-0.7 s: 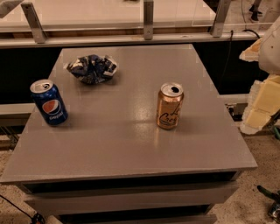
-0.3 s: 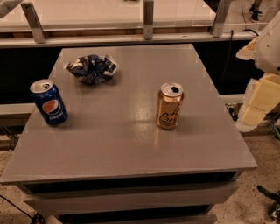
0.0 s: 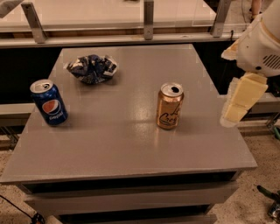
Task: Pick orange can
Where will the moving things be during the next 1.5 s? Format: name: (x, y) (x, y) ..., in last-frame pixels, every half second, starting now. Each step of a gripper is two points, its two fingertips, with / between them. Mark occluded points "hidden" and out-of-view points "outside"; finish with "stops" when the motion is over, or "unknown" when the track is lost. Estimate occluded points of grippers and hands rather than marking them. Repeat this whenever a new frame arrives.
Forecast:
robot gripper: (227, 124)/(222, 55) (203, 124)/(198, 62) (184, 126)/(178, 68) (170, 117)/(165, 83)

